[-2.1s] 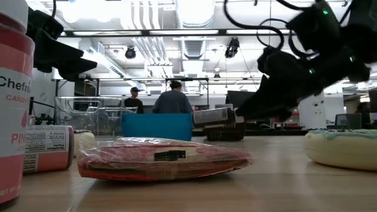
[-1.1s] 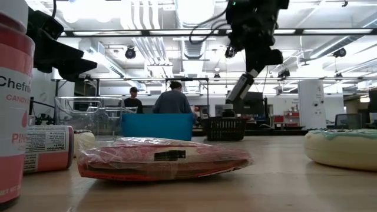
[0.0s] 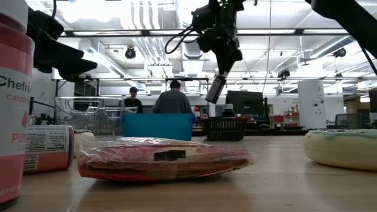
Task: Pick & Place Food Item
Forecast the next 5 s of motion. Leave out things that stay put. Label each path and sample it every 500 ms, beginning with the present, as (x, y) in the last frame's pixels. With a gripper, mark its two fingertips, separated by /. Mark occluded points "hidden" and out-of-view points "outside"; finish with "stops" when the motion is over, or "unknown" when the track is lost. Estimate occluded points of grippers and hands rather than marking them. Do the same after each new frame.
dark food coloring bottle with grey label: (217, 88) (220, 95) (223, 101) (224, 106) (226, 112) (225, 114) (226, 118) stops
robot's right gripper: (222, 74)/(224, 76) (228, 80)/(226, 81) (228, 87)/(227, 87) (228, 89)/(226, 90) (232, 98)/(230, 98) (229, 101)/(228, 101) (231, 106)/(229, 106) (231, 109)/(229, 109) (229, 107)/(227, 107) stops

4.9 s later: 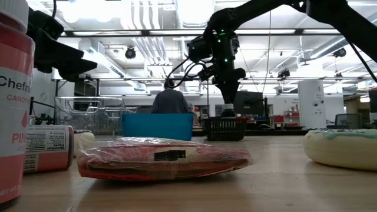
robot's right gripper: (230, 106)/(228, 105) (234, 100)/(231, 100) (228, 76)/(228, 77) (204, 21)/(205, 27) (180, 14)/(179, 22) outside/(155, 12) outside/(152, 11) outside outside/(130, 4) (125, 28)/(124, 40) (100, 22)/(102, 33)

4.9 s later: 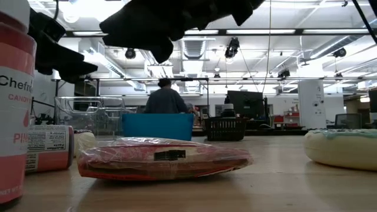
red plastic-wrapped food packet: (164, 159) (164, 159) (164, 159) (164, 159) (164, 159) (164, 159) (164, 159) (164, 159) (163, 159) (156, 158) (153, 159)
robot's right gripper: (104, 27)/(106, 38) (98, 25)/(102, 39) (99, 28)/(103, 43) (100, 35)/(107, 50) (107, 51)/(113, 62) (136, 24)/(135, 41) (115, 46)/(113, 65) (79, 60)/(79, 78) (40, 93)/(46, 112) (47, 137)/(53, 147) (51, 144)/(55, 149)

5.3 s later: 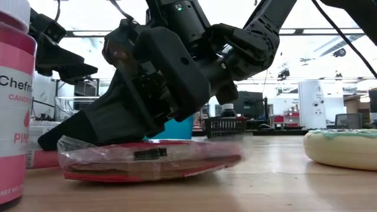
pink food coloring bottle: (32, 145) (55, 96) (78, 47) (114, 13) (158, 23) (161, 16) (159, 14) (157, 17) (156, 21) (154, 25) (154, 25)
robot's left gripper: (97, 71)/(83, 61) (97, 71)/(83, 62) (97, 71)/(83, 62) (97, 71)/(83, 62) (97, 71)/(83, 62) (97, 71)/(83, 62) (98, 69)/(84, 60) (100, 57)/(86, 47) (97, 54)/(80, 39) (96, 52)/(79, 35) (99, 44)/(81, 24)
robot's right gripper: (48, 138)/(52, 144) (34, 108)/(43, 115) (61, 58)/(66, 69) (147, 20)/(146, 33) (187, 30)/(185, 41) (183, 31)/(181, 41) (178, 32)/(177, 42) (177, 32)/(176, 42) (177, 33)/(176, 43) (177, 37)/(176, 46) (177, 38)/(176, 47)

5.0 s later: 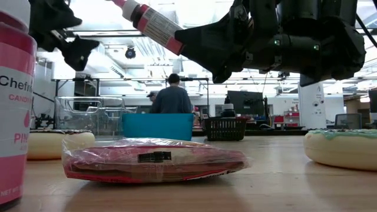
pink food coloring bottle: (154, 25) (155, 41) (156, 45) (157, 46) (157, 47) (157, 51) (157, 54) stops
robot's left gripper: (99, 44)/(81, 24) (117, 31)/(102, 14) (119, 43)/(103, 30) (131, 48)/(118, 41) (138, 38)/(127, 30) (150, 43)/(139, 37) (144, 49)/(133, 44) (143, 49)/(132, 43) (141, 48)/(134, 45) stops
robot's right gripper: (177, 38)/(176, 47) (176, 49)/(177, 57) (176, 53)/(178, 61) (175, 54)/(178, 61) (175, 55)/(178, 62) (175, 58)/(178, 65) (175, 61)/(178, 67) (175, 61)/(178, 68) (175, 61)/(178, 68) (175, 61)/(178, 68) (174, 57)/(179, 70)

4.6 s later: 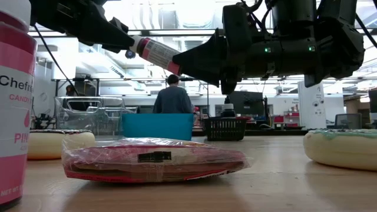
pink food coloring bottle: (157, 54) (157, 56) (157, 56) (157, 57) (157, 58) (159, 48) (172, 56) (188, 68) (204, 81) (204, 90) (205, 100)
robot's left gripper: (139, 46)/(133, 44) (139, 47)/(133, 44) (139, 47)/(133, 44) (139, 47)/(133, 44) (141, 46)/(137, 45) (147, 31)/(146, 30) (172, 46)/(172, 45) (190, 66)/(188, 65) (197, 68)/(195, 66) (197, 76)/(195, 73) (199, 85)/(196, 84)
robot's right gripper: (175, 61)/(178, 68) (174, 58)/(180, 72) (173, 57)/(182, 75) (178, 16)/(185, 41) (200, 26)/(204, 49) (225, 79)/(234, 97) (228, 87)/(237, 100) (236, 98)/(244, 110) (241, 106)/(250, 116) stops

